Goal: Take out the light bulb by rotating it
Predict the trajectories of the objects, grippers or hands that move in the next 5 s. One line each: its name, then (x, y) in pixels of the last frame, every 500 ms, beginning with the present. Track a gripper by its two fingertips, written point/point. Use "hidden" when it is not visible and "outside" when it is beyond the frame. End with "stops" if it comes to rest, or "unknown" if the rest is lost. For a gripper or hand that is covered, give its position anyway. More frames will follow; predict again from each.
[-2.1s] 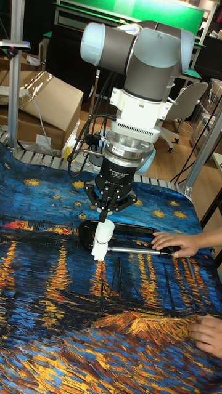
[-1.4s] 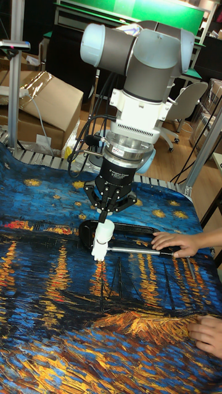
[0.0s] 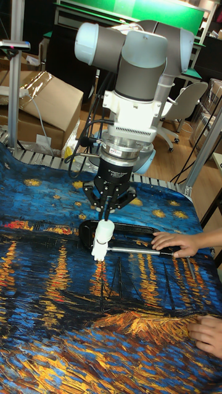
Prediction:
black two-finger gripper: (100, 221)/(106, 221) (97, 219)/(107, 220) (92, 218)/(108, 220) (89, 216)/(109, 219) (90, 217)/(108, 219) (91, 217)/(107, 219) (95, 218)/(104, 219) (98, 218)/(101, 219) (99, 219)/(102, 220) (99, 221)/(102, 221) (99, 222)/(102, 222)

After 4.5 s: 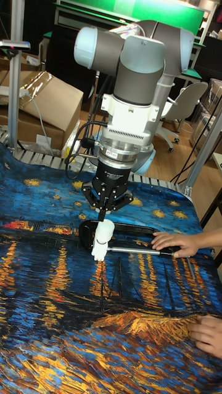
black two-finger gripper: (99, 221)/(102, 221) (99, 222)/(102, 222) (98, 223)/(102, 223) (98, 224)/(101, 224) (101, 221)/(105, 222) (103, 217)/(109, 218) (103, 213)/(114, 214) (103, 208)/(119, 209) (101, 212)/(119, 213) (101, 213)/(119, 214) (101, 214)/(118, 215)

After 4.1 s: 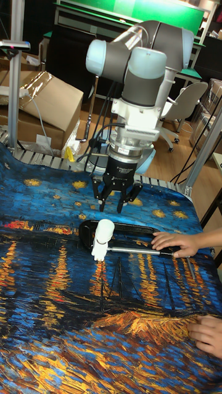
black two-finger gripper: (101, 212)/(119, 213) (101, 213)/(119, 214) (101, 214)/(118, 215) (100, 216)/(118, 217) (97, 219)/(116, 220) (96, 223)/(115, 224) (96, 226)/(114, 227) (96, 229)/(114, 230) (96, 232)/(113, 233) stops

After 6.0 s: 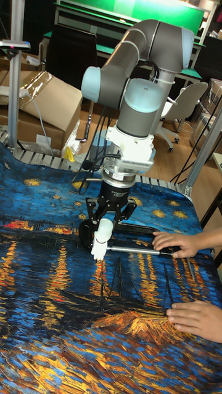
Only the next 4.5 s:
black two-finger gripper: (96, 232)/(112, 232) (96, 232)/(112, 232) (96, 232)/(112, 232) (96, 233)/(112, 232) (97, 233)/(112, 231) (98, 234)/(111, 230) (100, 235)/(110, 229) (102, 237)/(109, 229) (103, 238)/(109, 230) (103, 239)/(109, 230)

